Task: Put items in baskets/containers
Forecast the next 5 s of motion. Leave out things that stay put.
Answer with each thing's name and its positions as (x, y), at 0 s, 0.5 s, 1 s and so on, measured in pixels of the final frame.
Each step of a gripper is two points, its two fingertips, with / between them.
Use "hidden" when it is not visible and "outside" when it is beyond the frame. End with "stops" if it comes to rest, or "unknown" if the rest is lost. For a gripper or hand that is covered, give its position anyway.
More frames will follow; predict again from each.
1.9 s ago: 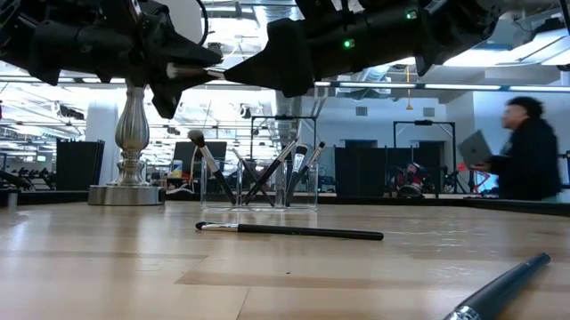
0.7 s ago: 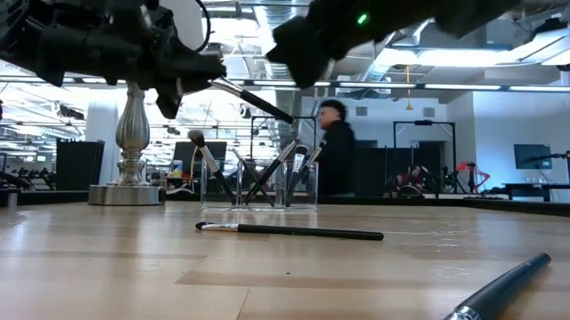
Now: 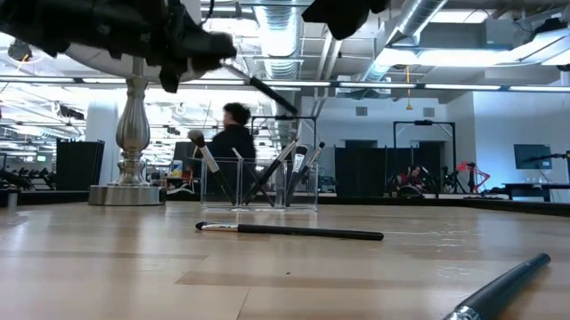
large fluffy powder brush: (244, 77) (225, 71) (213, 106) (208, 118) (207, 115) (200, 118) (200, 141) (204, 156) stops
robot's left gripper: (235, 54)/(235, 54) (226, 46)/(226, 46) (213, 87)/(214, 87) (206, 100)/(206, 100) (213, 83)/(213, 83) (202, 80)/(202, 80) (204, 121)/(205, 122) (205, 107)/(209, 109) (205, 62)/(207, 59) (210, 61)/(211, 56) (210, 60)/(211, 55)
robot's right gripper: (304, 18)/(312, 12) (303, 34)/(311, 28) (298, 36)/(306, 30) (283, 57)/(290, 55) (285, 68)/(292, 64) (285, 68)/(292, 65) (279, 68)/(285, 65) (265, 83)/(272, 93) (232, 147)/(245, 153) (243, 192)/(256, 197) (245, 192)/(256, 197)

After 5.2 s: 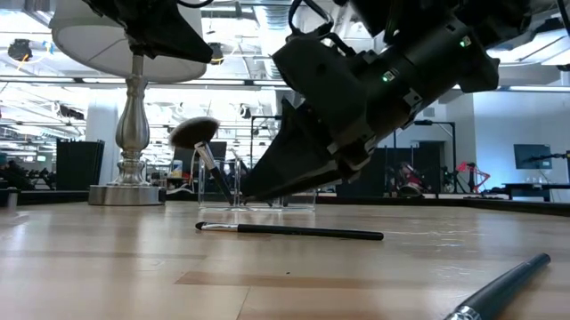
thin black eyeshadow brush: (289, 231) (289, 231) (287, 228) (281, 204) (274, 167) (268, 156) (266, 155) (263, 150) (263, 149) (264, 146) (261, 60)
robot's left gripper: (210, 60)/(211, 55) (210, 60)/(211, 55) (210, 59)/(211, 55) (199, 77)/(191, 67) (203, 161)/(196, 162) (220, 146)/(214, 146) (213, 151)/(203, 152) (209, 155)/(203, 157) (209, 154)/(205, 155) (209, 155)/(208, 155) (214, 85)/(214, 85)
robot's right gripper: (244, 191)/(256, 196) (231, 231)/(243, 230) (229, 262)/(231, 261) (219, 159)/(220, 159) (218, 156)/(219, 156) (211, 151)/(212, 151) (208, 150)/(209, 151) (201, 143)/(202, 144) (202, 144)/(203, 145) (202, 141)/(208, 147) (243, 29)/(252, 47)

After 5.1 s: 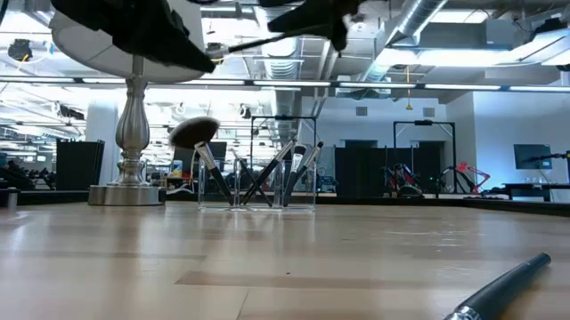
thin black eyeshadow brush: (260, 43) (258, 72) (250, 107) (242, 115) (231, 137) (239, 156) (246, 165) (250, 171) stops
black brush with silver ferrule: (495, 294) (495, 294) (495, 294) (495, 294) (495, 294) (495, 294) (495, 294) (495, 294) (495, 294) (495, 294) (466, 297)
robot's left gripper: (213, 70)/(212, 70) (220, 83)/(219, 84) (219, 88)/(219, 88) (217, 87)/(217, 87) (208, 113)/(208, 114) (210, 127)/(209, 128) (225, 114)/(220, 121) (237, 61)/(237, 68) (224, 4)/outside outside outside
robot's right gripper: (256, 9)/(264, 30) (278, 27)/(282, 47) (276, 30)/(280, 50) (276, 31)/(281, 50) (275, 30)/(280, 49) (275, 30)/(280, 49) (275, 30)/(280, 49) outside/(290, 16) outside/(323, 39) (391, 265)/(327, 244) (568, 282)/(408, 247)

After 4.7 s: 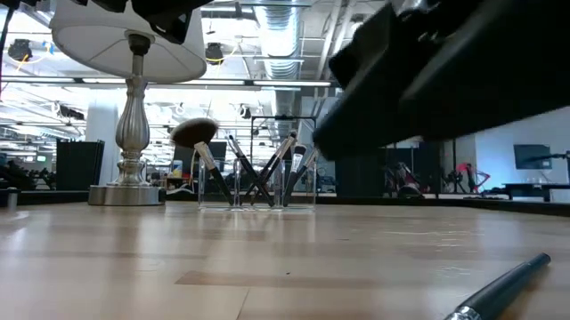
black brush with silver ferrule: (495, 294) (446, 299) (392, 281) (301, 207) (279, 173) (279, 165) (277, 160) (274, 156) (271, 159) (269, 162) (266, 165)
robot's left gripper: outside outside (239, 6)/outside (204, 56)/(182, 37) (226, 163)/(222, 157) (234, 161)/(232, 156) (231, 161)/(230, 160) (230, 156)/(229, 156) (219, 127)/(219, 126) (219, 141)/(219, 141) (217, 141)/(217, 141)
robot's right gripper: (409, 140)/(324, 158) (528, 292)/(400, 260) outside (261, 199)/(261, 198) (241, 173)/(241, 173) (231, 158)/(231, 158) (234, 158)/(234, 158) (233, 150)/(234, 144) (268, 54)/(276, 61) (260, 168)/(263, 160) (245, 150)/(249, 147)

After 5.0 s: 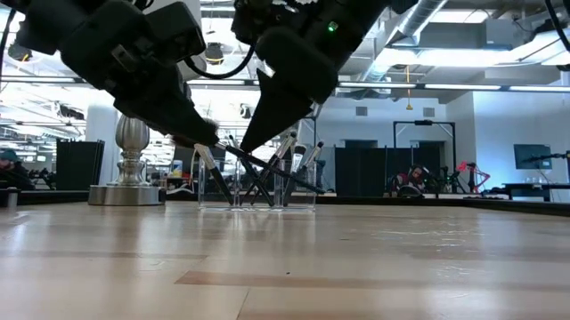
black brush with silver ferrule: (266, 165) (271, 158) (276, 160) (291, 149) (313, 103) (297, 104) (288, 145) (289, 165) (289, 172) stops
robot's left gripper: (217, 141)/(217, 141) (220, 137)/(220, 137) (223, 135)/(222, 134) (226, 133)/(223, 129) (226, 134)/(223, 130) (227, 133)/(224, 128) (229, 132)/(226, 128) (216, 75)/(212, 66) (163, 13)/(158, 2) (133, 39)/(126, 30) (130, 48)/(120, 41)
robot's right gripper: (245, 150)/(249, 147) (240, 150)/(244, 149) (242, 153)/(243, 152) (290, 176)/(291, 176) (315, 22)/(315, 22) (287, 81)/(288, 82) (273, 129)/(273, 129) (272, 130)/(279, 131) (281, 76)/(291, 80) (398, 30)/(398, 33) (444, 41)/(440, 45)

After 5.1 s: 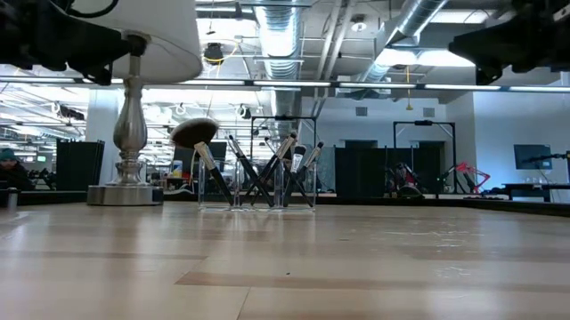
robot's left gripper: (131, 47)/(121, 40) (124, 37)/(111, 30) (107, 39)/(88, 30) (109, 55)/(91, 48) (110, 56)/(91, 49) (110, 55)/(92, 48) (110, 52)/(92, 45) stops
robot's right gripper: (451, 43)/(446, 46) (469, 60)/(464, 64) stops

